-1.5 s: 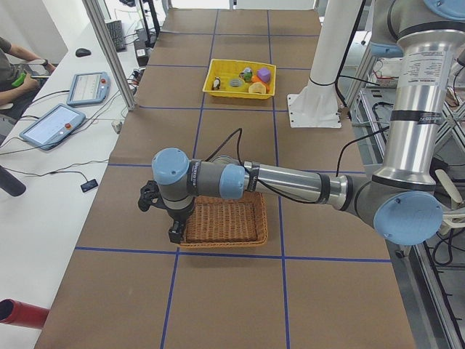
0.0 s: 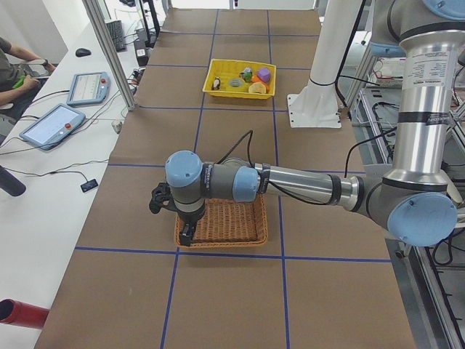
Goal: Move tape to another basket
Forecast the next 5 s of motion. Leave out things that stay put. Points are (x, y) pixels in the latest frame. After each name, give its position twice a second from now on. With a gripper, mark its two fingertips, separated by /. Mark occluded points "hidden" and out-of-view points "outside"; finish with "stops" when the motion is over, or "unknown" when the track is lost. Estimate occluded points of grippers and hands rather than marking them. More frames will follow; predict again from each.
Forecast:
robot's right gripper: (236, 7)/(236, 1) (236, 7)/(236, 1) (236, 7)/(235, 1) (233, 12)/(231, 7) (230, 22)/(227, 19) (224, 45)/(223, 42) (228, 68)/(227, 63) (230, 74)/(226, 69) (233, 78)/(229, 73) (235, 82)/(231, 76) (235, 83)/(232, 79)

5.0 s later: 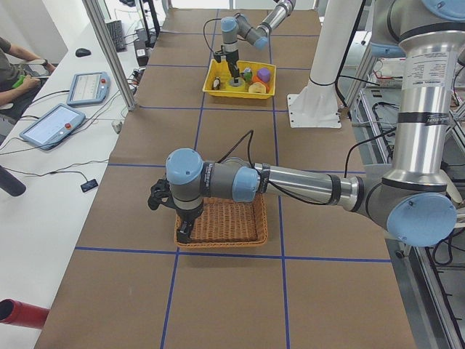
yellow tape roll: (235, 84) (234, 77) (233, 71) (233, 66) (239, 68) (244, 69) (248, 70) (240, 65) (238, 62) (239, 60) (242, 59)
robot's left gripper: (187, 239)/(197, 214) (187, 238)/(197, 213) (190, 227)/(199, 203) (191, 208)/(200, 183) (191, 176)/(198, 153) (193, 143)/(197, 121) (195, 127)/(199, 106) (205, 114)/(207, 93) (219, 89)/(216, 69) (231, 78)/(228, 58) (239, 72)/(234, 52)
robot's right gripper: (235, 83)/(232, 79) (233, 79)/(232, 78) (227, 67)/(227, 66) (231, 65)/(231, 65) (234, 66)/(233, 66) (243, 68)/(242, 68) (245, 74)/(244, 76) (238, 70)/(238, 72) (236, 68)/(236, 71) (238, 66)/(238, 70) (240, 66)/(241, 70)

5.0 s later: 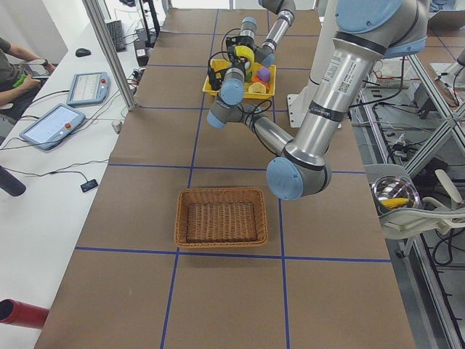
yellow tape roll: (242, 59) (243, 59) (245, 59) (245, 59) (244, 59) (242, 58) (227, 64) (196, 100) (183, 138) (188, 173) (193, 207)
robot's left gripper: (238, 72)/(234, 52) (239, 64)/(236, 45) (242, 61)/(239, 43) (242, 55)/(240, 44) (241, 52)/(240, 46) (241, 52)/(240, 48) (225, 58)/(224, 53) (195, 90)/(195, 85) (164, 135)/(164, 129) (170, 192)/(171, 187) (190, 208)/(191, 204)
robot's right gripper: (240, 66)/(241, 70) (243, 68)/(243, 71) (243, 67)/(244, 70) (244, 67)/(245, 71) (243, 64)/(245, 72) (242, 53)/(246, 70) (231, 46)/(233, 62) (222, 43)/(221, 55) (212, 42)/(210, 46) (206, 28)/(203, 27) (207, 26)/(204, 23)

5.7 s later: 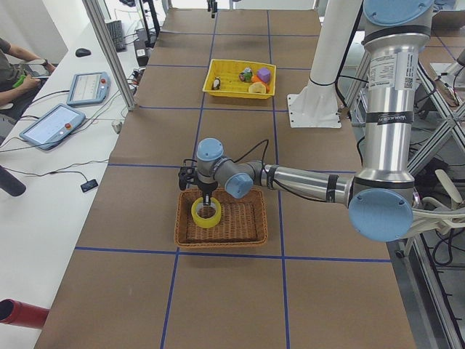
yellow tape roll: (206, 212) (209, 214) (211, 216) (212, 217) stops
robot's left gripper: (206, 204)/(206, 200) (209, 204)/(209, 200) (211, 207)/(211, 203) (212, 212)/(212, 208) (212, 214)/(212, 206) (211, 209)/(211, 193) (201, 212)/(206, 195) (197, 236)/(204, 214) (200, 240)/(205, 216) (209, 246)/(213, 221) (208, 244)/(213, 219)
robot's right gripper: (212, 18)/(209, 12) (221, 14)/(217, 8) (225, 14)/(221, 8) (225, 15)/(221, 9) (225, 15)/(221, 9) (225, 15)/(221, 9) (225, 15)/(221, 9) (226, 13)/(223, 7) stops

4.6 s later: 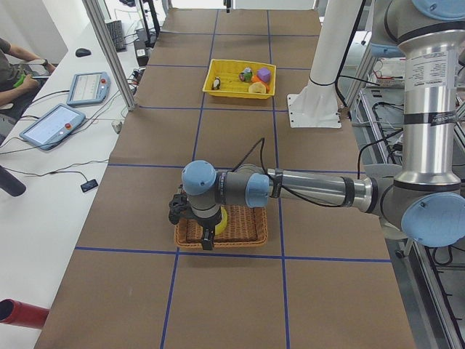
robot's left gripper: (210, 246)/(214, 221) (208, 244)/(212, 219) (208, 227)/(213, 202) (205, 234)/(210, 209) (205, 237)/(209, 211) (204, 241)/(206, 216) (204, 242)/(206, 217) (203, 238)/(205, 213) stops

